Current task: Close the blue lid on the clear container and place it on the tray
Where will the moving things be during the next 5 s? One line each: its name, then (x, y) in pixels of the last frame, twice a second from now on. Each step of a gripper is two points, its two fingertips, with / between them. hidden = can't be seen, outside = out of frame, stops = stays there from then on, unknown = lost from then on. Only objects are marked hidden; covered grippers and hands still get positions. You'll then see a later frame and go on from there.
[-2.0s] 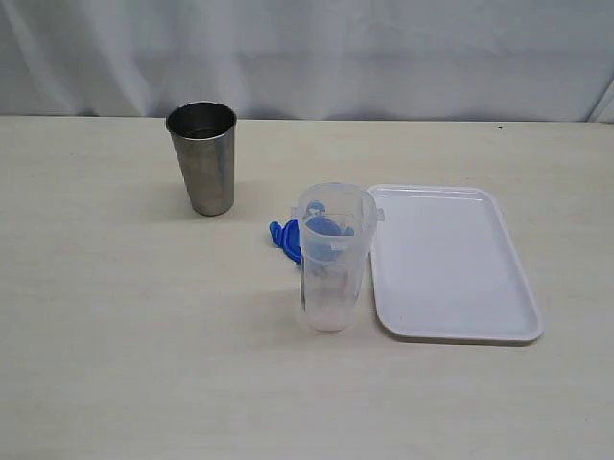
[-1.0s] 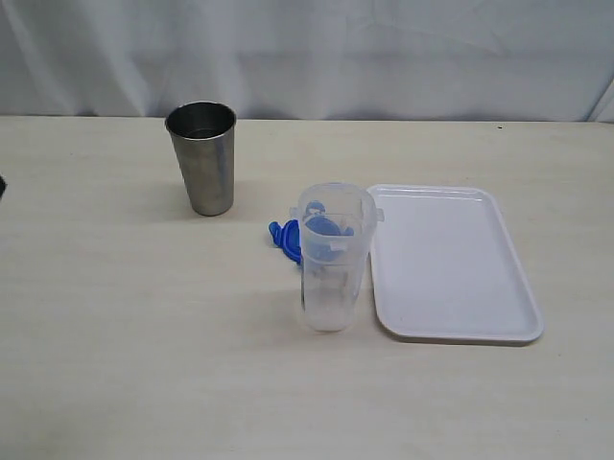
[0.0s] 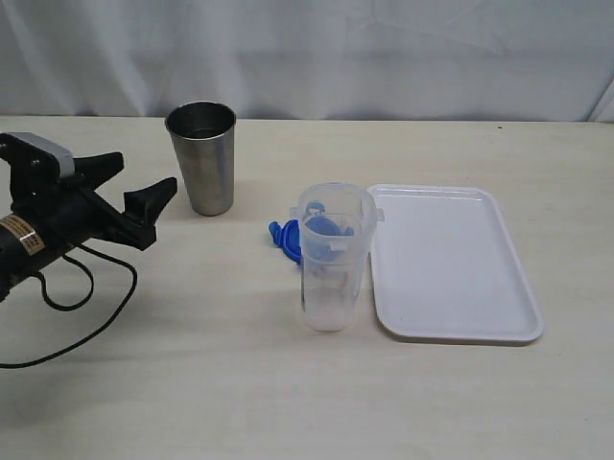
stainless steel cup: (204, 158) (204, 158) (204, 158) (205, 158) (205, 158) (205, 158) (208, 159) (211, 161) (219, 156) (218, 115) (260, 104)
robot's left gripper: (127, 156)/(177, 182) (134, 147)/(196, 178) (168, 149)/(220, 181) (187, 136)/(237, 171) (188, 122)/(239, 158) (188, 118)/(239, 153) (196, 125)/(247, 163) (198, 128)/(239, 157) (209, 130)/(248, 163) (206, 75)/(249, 107) (248, 63)/(292, 100)

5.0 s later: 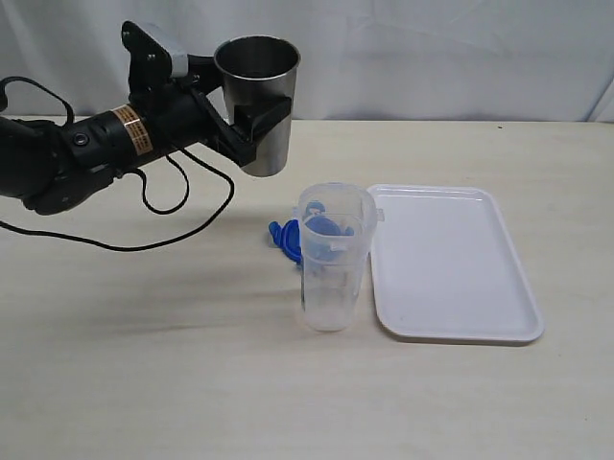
stainless steel cup: (260, 104) (285, 119) (289, 118) (293, 116) (295, 114) (298, 114) (302, 119) (306, 126) (306, 133) (302, 138) (302, 139)
robot's left gripper: (248, 63)/(292, 100) (279, 75)/(316, 124) (292, 80)/(323, 142) (293, 77)/(321, 145) (295, 74)/(320, 147) (297, 75)/(321, 149) (300, 76)/(323, 151) (305, 83)/(323, 161) (311, 92)/(321, 171) (310, 96)/(316, 173) (310, 96)/(316, 173)

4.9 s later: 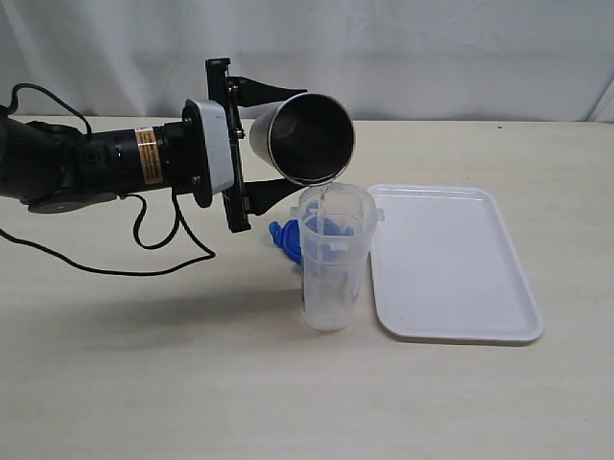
stainless steel cup: (302, 139) (302, 139) (302, 140) (285, 124) (269, 109) (234, 105) (186, 109) (139, 112) (132, 114) stops
robot's left gripper: (310, 96)/(316, 173) (311, 96)/(316, 173) (311, 96)/(315, 173) (311, 96)/(316, 173) (283, 74)/(306, 145) (197, 44)/(252, 75) (129, 56)/(181, 69) (107, 84)/(157, 93) (111, 86)/(161, 97) (110, 94)/(161, 105) (104, 106)/(166, 119)

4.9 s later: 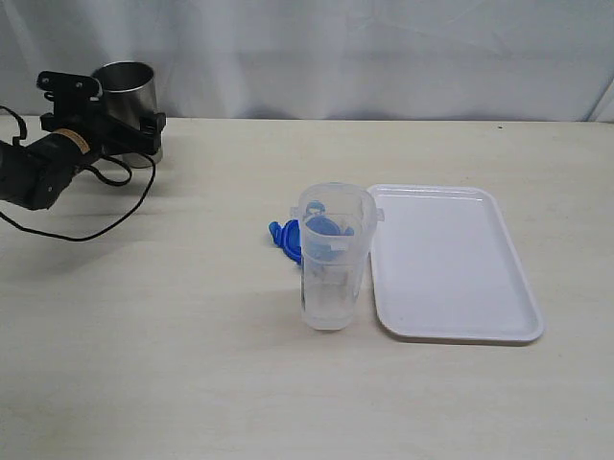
robot's left gripper: (105, 102)/(166, 116) (105, 119)/(167, 132) (97, 129)/(160, 144) (72, 139)/(143, 155) outside/(83, 91) outside outside/(22, 198) (169, 193)/(193, 192) (238, 198)/(266, 197) (256, 224)/(284, 222) (276, 226)/(302, 222)

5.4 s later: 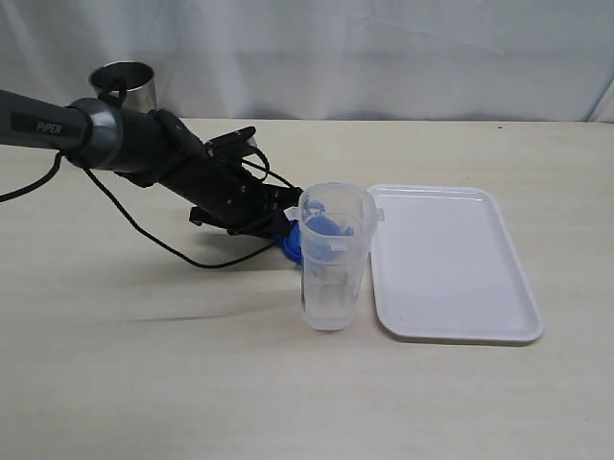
blue lid: (311, 238) (311, 242) (299, 219) (282, 177) (240, 120) (271, 89) (309, 81) hidden hidden hidden hidden
robot's left gripper: (281, 230)/(296, 228) (288, 231)/(290, 231) (285, 190)/(287, 190) (271, 146)/(274, 146) (232, 79)/(235, 80) (239, 37)/(242, 40) (308, 52)/(309, 56) (322, 61)/(323, 64) (324, 85)/(325, 89) (358, 98)/(358, 102) (361, 105)/(361, 109)

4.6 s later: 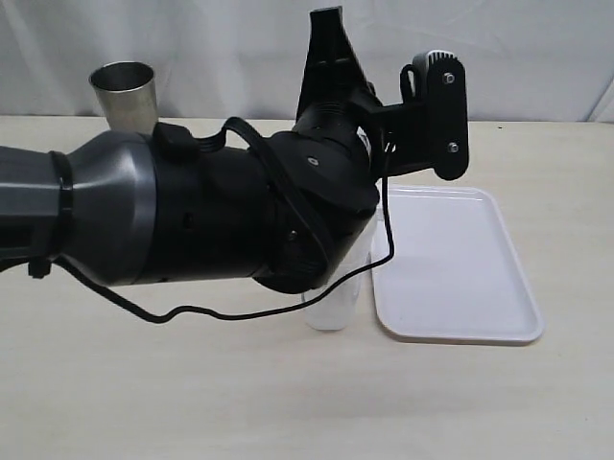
blue lid: hidden (328, 156) (325, 149) (322, 142) (326, 149) (328, 153) (337, 154) (335, 171) (333, 188) (333, 194) (332, 199)
robot's left gripper: (356, 97)/(356, 101) (358, 111)/(358, 115) (348, 111)/(348, 115) (351, 99)/(352, 103) (357, 114)/(357, 117) (353, 117)/(354, 121) (368, 125)/(368, 129) (376, 150)/(376, 154) (370, 187)/(370, 191) (367, 216)/(367, 220) (369, 232)/(369, 236)

